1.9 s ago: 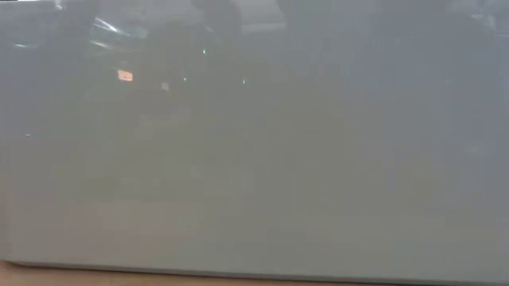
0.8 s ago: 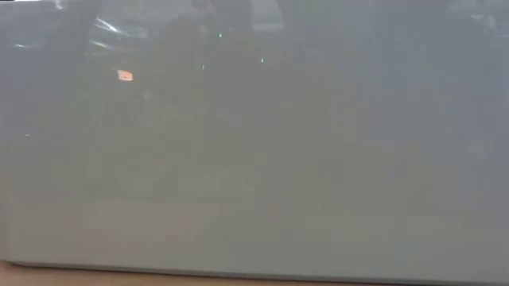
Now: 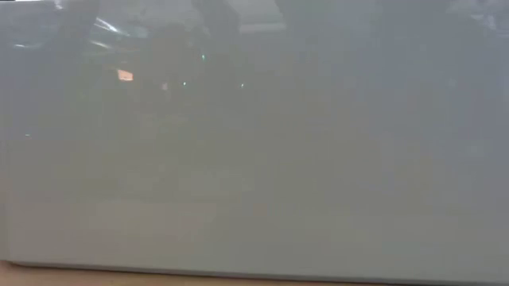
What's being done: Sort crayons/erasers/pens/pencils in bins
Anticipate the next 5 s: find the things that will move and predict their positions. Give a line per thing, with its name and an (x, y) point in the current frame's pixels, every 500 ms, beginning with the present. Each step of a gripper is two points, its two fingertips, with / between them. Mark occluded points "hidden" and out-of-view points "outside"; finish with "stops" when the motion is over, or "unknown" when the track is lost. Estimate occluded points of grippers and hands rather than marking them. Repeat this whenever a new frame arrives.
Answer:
glossy white plastic bin: (258, 137) (258, 137) (254, 141) (231, 141) (234, 141) stops
black robot gripper: outside outside outside (448, 19)/(480, 21) (458, 19)/(483, 21) stops

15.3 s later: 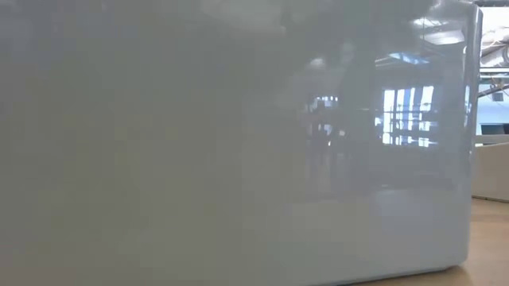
black robot gripper: outside outside outside outside outside (465, 103)/(488, 115) (465, 82)/(488, 89) (465, 55)/(487, 57) outside outside outside

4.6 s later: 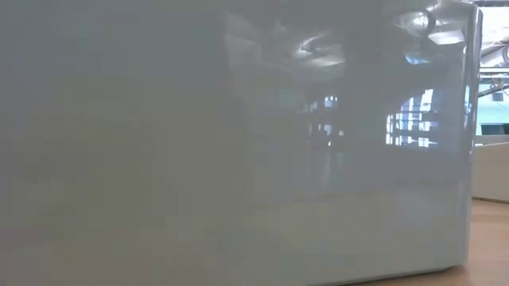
black robot gripper: outside outside outside outside (479, 83)/(507, 94) (479, 95)/(507, 109) outside outside outside outside outside

